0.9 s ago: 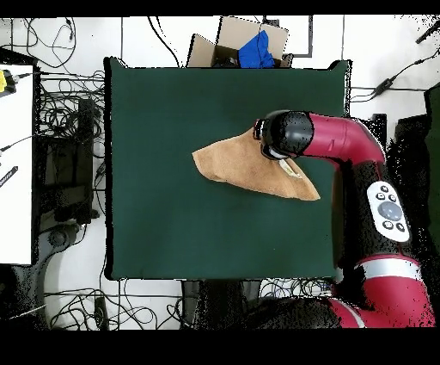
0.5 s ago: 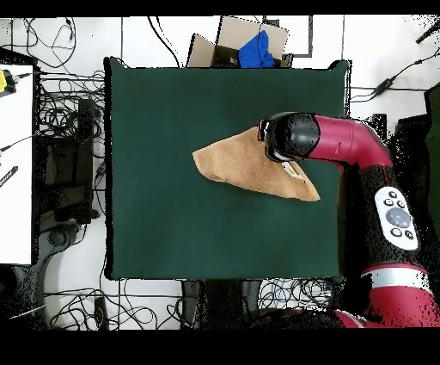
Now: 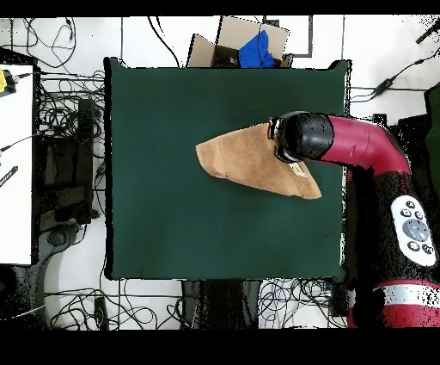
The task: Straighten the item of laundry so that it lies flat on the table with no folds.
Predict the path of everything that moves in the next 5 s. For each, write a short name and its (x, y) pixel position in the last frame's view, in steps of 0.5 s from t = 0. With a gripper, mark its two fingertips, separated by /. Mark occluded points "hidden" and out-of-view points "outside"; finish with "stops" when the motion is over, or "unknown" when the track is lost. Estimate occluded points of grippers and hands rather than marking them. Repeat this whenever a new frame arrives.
tan towel: (258, 160) (266, 150) (272, 145) (276, 142) (276, 142) (278, 142) (283, 141) (285, 142) (281, 145) (266, 154) (257, 157)
gripper: (289, 129)/(289, 129) (295, 126)/(295, 126) (304, 127)/(304, 127) (310, 128)/(310, 128) (310, 128)/(310, 128) (313, 129)/(313, 129) (321, 132)/(321, 132) (317, 135)/(317, 135) (299, 142)/(299, 142) (259, 146)/(259, 146) (240, 150)/(240, 150)

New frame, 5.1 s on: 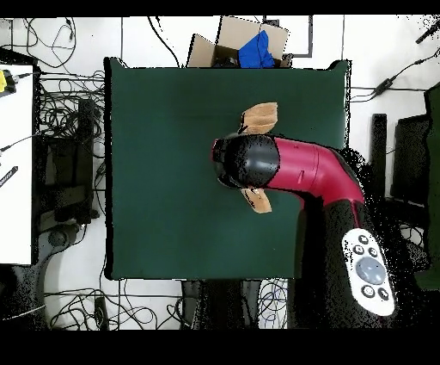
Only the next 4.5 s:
tan towel: (256, 158) (249, 159) (239, 162) (220, 158) (208, 163) (201, 168) (198, 169) stops
gripper: (239, 151)/(239, 151) (229, 154)/(229, 154) (215, 158)/(215, 158) (187, 166)/(187, 166) (159, 176)/(159, 176) (150, 179)/(150, 179) (147, 180)/(161, 182) (154, 178)/(167, 180) (157, 176)/(170, 179) (158, 178)/(172, 180)

